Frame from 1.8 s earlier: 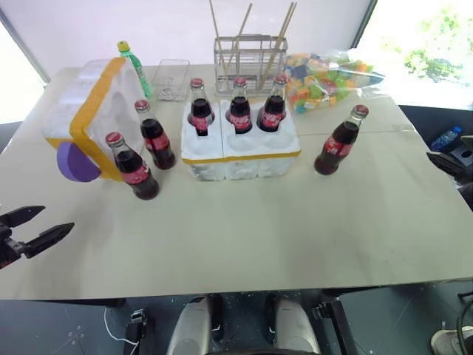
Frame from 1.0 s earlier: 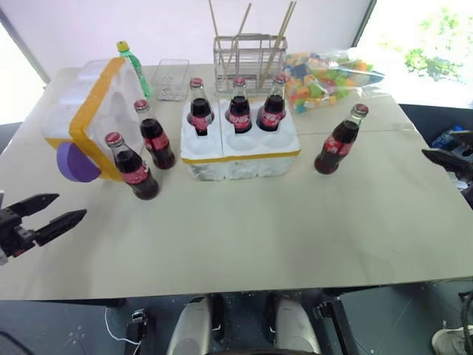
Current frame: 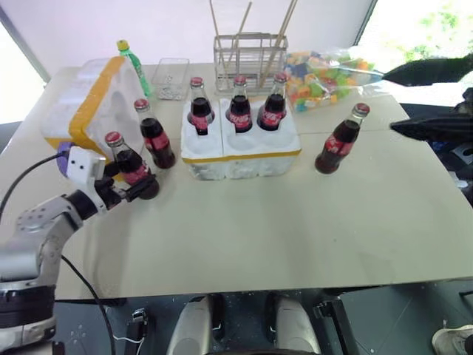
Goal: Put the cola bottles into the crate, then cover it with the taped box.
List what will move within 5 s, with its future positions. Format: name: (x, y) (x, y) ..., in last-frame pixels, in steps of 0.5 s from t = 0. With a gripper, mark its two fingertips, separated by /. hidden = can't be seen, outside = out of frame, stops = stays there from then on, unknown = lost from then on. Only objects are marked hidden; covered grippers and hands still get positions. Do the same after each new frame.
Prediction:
glass cola bottle: (134, 169) (160, 149) (205, 115) (240, 119) (249, 126) (257, 128) stops
glass cola bottle: (155, 138) (160, 136) (164, 135) (164, 134) (160, 134) (171, 131) (171, 131) (169, 131) (169, 131) (192, 124) (214, 116)
glass cola bottle: (340, 141) (344, 142) (348, 143) (348, 143) (345, 141) (353, 144) stops
white foam box with yellow tape: (98, 118) (102, 116) (107, 114) (106, 113) (103, 114) (114, 111) (114, 110) (112, 111) stops
left gripper: (132, 160)/(156, 175) (159, 147)/(185, 163) (203, 118)/(229, 138) (236, 124)/(256, 140) (241, 118)/(266, 139) (150, 147)/(177, 163) (149, 137)/(178, 149) (156, 130)/(182, 139) (164, 128)/(187, 136) (187, 126)/(209, 134) (211, 124)/(231, 132)
right gripper: (381, 78)/(389, 126) (370, 93)/(377, 141) (358, 106)/(364, 153) (360, 113)/(357, 154) (347, 117)/(341, 155) (344, 115)/(338, 153) (340, 105)/(334, 143) (339, 106)/(332, 144) (339, 106)/(332, 145) (340, 109)/(331, 147) (341, 112)/(330, 149)

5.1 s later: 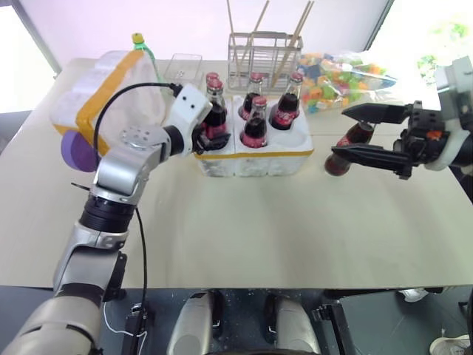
glass cola bottle: (254, 128) (253, 128) (253, 128) (254, 129) (251, 129) (246, 128) (244, 128) (244, 128) (243, 128) stops
glass cola bottle: (214, 120) (209, 128) (211, 129) (211, 130) (209, 130) (204, 131) (202, 131) (202, 131) (201, 131) stops
glass cola bottle: (351, 143) (350, 143) (350, 143) (351, 143) (348, 140) (344, 102) (311, 99) (285, 122) (281, 126) stops
white foam box with yellow tape: (107, 109) (108, 110) (108, 111) (108, 111) (104, 113) (97, 114) (94, 115) (94, 115) (92, 116) stops
left gripper: (210, 126)/(231, 135) (198, 120)/(222, 138) (208, 145)/(224, 173) (220, 159)/(232, 192) (220, 153)/(234, 185) (215, 149)/(230, 180) (208, 148)/(224, 176) (194, 146)/(212, 173) (135, 137)/(161, 164) (27, 146)/(70, 161) (74, 149)/(91, 159)
right gripper: (341, 112)/(330, 149) (354, 115)/(334, 148) (371, 141)/(344, 158) (373, 151)/(342, 155) (357, 140)/(332, 143) (342, 103)/(318, 108) (310, 102)/(286, 111) (296, 118)/(274, 133) (330, 98)/(309, 129) (346, 79)/(344, 124) (341, 78)/(337, 126)

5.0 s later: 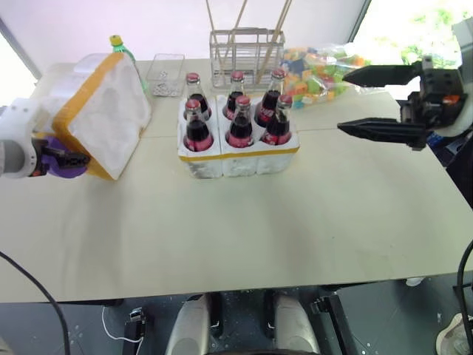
glass cola bottle: (240, 127) (242, 127) (242, 127) (243, 127) (247, 127) (250, 128) (249, 128) hidden hidden hidden hidden
white foam box with yellow tape: (90, 115) (90, 92) (115, 49) (212, 53) (248, 60) (250, 62) (250, 74) (252, 87) (251, 94) stops
left gripper: (74, 149)/(91, 159) (73, 135)/(85, 142) (86, 97)/(95, 104) (143, 66)/(148, 80) (163, 60)/(166, 74) (164, 64)/(167, 76) (168, 65)/(170, 76) (172, 77)/(171, 103) (167, 89)/(170, 127) (136, 120)/(148, 151) (120, 135)/(135, 161)
right gripper: (341, 78)/(337, 126) (347, 79)/(339, 124) (351, 81)/(340, 124) (353, 84)/(339, 122) (358, 84)/(342, 121) (356, 88)/(340, 125) (353, 93)/(337, 130) (351, 96)/(335, 132) (353, 105)/(338, 140) (363, 117)/(347, 146) (359, 121)/(343, 147)

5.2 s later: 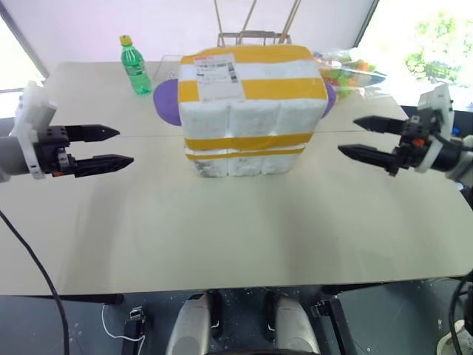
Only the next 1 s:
white foam box with yellow tape: (251, 97) (242, 97) (241, 104)
left gripper: (120, 132)/(135, 159) (130, 126)/(144, 154) (128, 126)/(143, 155)
right gripper: (353, 121)/(338, 147) (247, 44)/(230, 70) (221, 49)/(200, 73)

